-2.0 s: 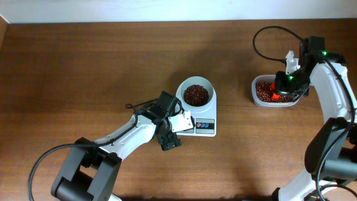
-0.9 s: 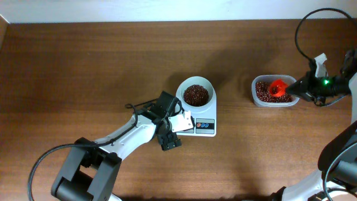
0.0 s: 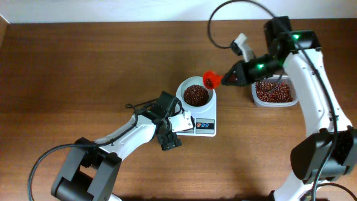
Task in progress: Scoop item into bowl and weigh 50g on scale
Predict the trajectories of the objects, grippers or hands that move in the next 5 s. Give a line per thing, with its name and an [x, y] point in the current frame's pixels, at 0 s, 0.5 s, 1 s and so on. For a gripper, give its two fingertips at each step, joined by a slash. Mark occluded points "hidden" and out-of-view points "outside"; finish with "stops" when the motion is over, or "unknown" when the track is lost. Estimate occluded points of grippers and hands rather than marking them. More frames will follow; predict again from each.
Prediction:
orange measuring scoop: [219, 79] [210, 82] [204, 81] [208, 76] [232, 74] [246, 74] [258, 75] [219, 72] [200, 80] [202, 85] [202, 87]
robot's right gripper: [223, 82]/[224, 82] [211, 87]/[211, 87] [206, 84]/[206, 84] [209, 79]/[209, 79] [229, 76]/[229, 76] [291, 87]/[291, 87] [284, 81]/[284, 81] [213, 76]/[213, 76] [202, 87]/[202, 87] [205, 92]/[205, 92] [203, 96]/[203, 96]

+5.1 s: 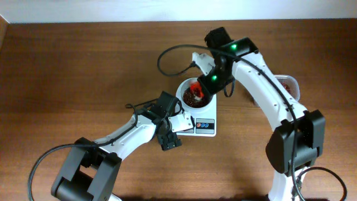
orange measuring scoop: [202, 87] [203, 82] [203, 79] [204, 80] [204, 82] [204, 82] [217, 79] [259, 73] [286, 74] [288, 80] [277, 89]
robot's right gripper: [204, 92]/[204, 92] [205, 90]/[205, 90] [205, 83]/[205, 83] [206, 84]/[206, 84] [205, 86]/[205, 86] [205, 86]/[205, 86] [214, 82]/[214, 82] [264, 71]/[265, 71] [289, 77]/[289, 77] [293, 82]/[293, 82] [274, 92]/[274, 92]

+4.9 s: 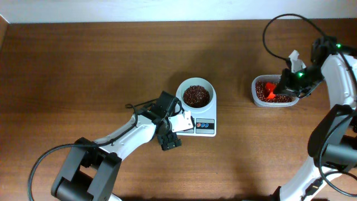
orange measuring scoop: [277, 89] [277, 89] [279, 83] [281, 87] [283, 88] [290, 89] [284, 88] [292, 92] [272, 90] [269, 92] [268, 91]
robot's right gripper: [275, 92]/[275, 92] [273, 91]/[277, 93] [278, 85]/[288, 88] [273, 86]/[294, 91] [283, 89]/[284, 89] [289, 88]/[289, 88] [283, 88]/[301, 99] [291, 92]/[312, 107] [265, 92]/[288, 102] [248, 92]/[272, 98] [267, 71]/[272, 73]

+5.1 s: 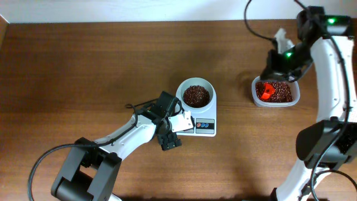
orange measuring scoop: [268, 91] [276, 95] [280, 97] stops
robot's right gripper: [262, 78]/[262, 78] [257, 103]/[257, 103] [289, 95]/[290, 95] [272, 85]/[296, 95] [272, 84]/[296, 94] [272, 84]/[296, 94] [272, 84]/[296, 94] [286, 68]/[316, 77] [312, 101]/[355, 106] [311, 143]/outside [282, 160]/[319, 160]

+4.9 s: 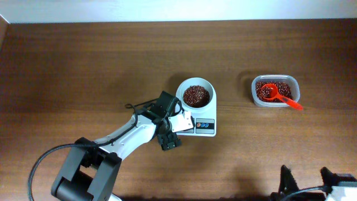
robot's left gripper: [169, 120]/[176, 143] [169, 120]/[176, 143] [169, 120]/[176, 143] [169, 120]/[176, 143] [169, 120]/[176, 143] [170, 116]/[177, 140] [152, 109]/[167, 137] [133, 129]/[160, 153] [112, 113]/[145, 122] [101, 122]/[131, 122] [102, 122]/[132, 123]
robot's right gripper: [284, 165]/[322, 166] [285, 117]/[330, 114] [258, 123]/[289, 118] stops

